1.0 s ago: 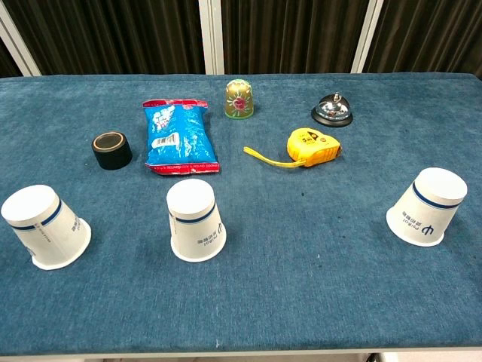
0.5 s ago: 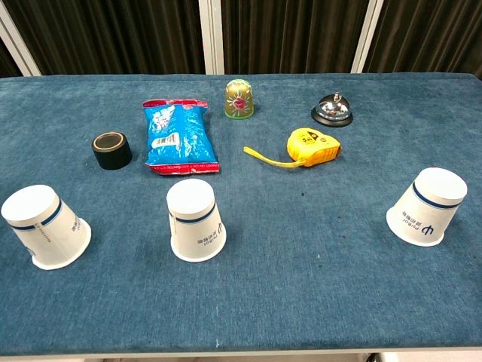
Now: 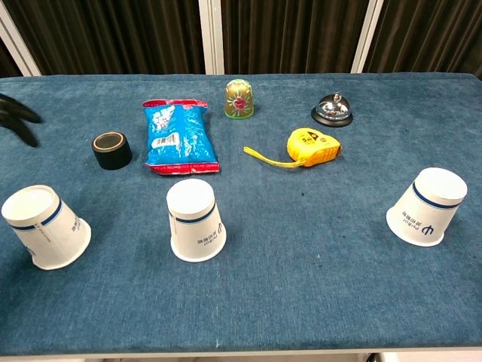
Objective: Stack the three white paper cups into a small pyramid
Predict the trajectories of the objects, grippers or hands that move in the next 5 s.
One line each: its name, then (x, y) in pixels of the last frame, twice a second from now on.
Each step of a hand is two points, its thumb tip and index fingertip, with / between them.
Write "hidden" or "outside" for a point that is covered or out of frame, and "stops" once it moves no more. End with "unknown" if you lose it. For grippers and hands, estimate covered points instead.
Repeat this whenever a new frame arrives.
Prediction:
white paper cup: (47, 227) (47, 227) (51, 223) (92, 210) (131, 211) (141, 218) stops
white paper cup: (427, 207) (427, 207) (427, 207) (427, 207) (427, 207) (427, 207) (427, 207) (427, 207) (429, 204) (369, 135) (228, 124)
left robot hand: (0, 216)/(36, 146) (19, 236)/(63, 170) (31, 233)/(62, 185) (74, 219)/(102, 175) (114, 221)/(142, 176) (121, 231)/(152, 180) (76, 204)/(106, 144) (25, 189)/(51, 127) (5, 184)/(29, 123) outside outside
right robot hand: outside outside outside outside outside outside (480, 158)/(469, 95) (465, 198)/(419, 140) (455, 208)/(417, 171) (401, 137)/(361, 93) (255, 118)/(209, 76)

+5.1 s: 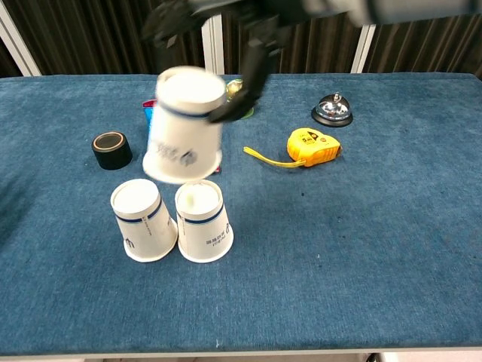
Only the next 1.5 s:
white paper cup: (185, 126) (156, 167) (152, 169) (152, 169)
right robot hand: (211, 118)/(163, 76) (168, 163)/(127, 127) (199, 139)/(145, 90) (255, 98)/(188, 25)

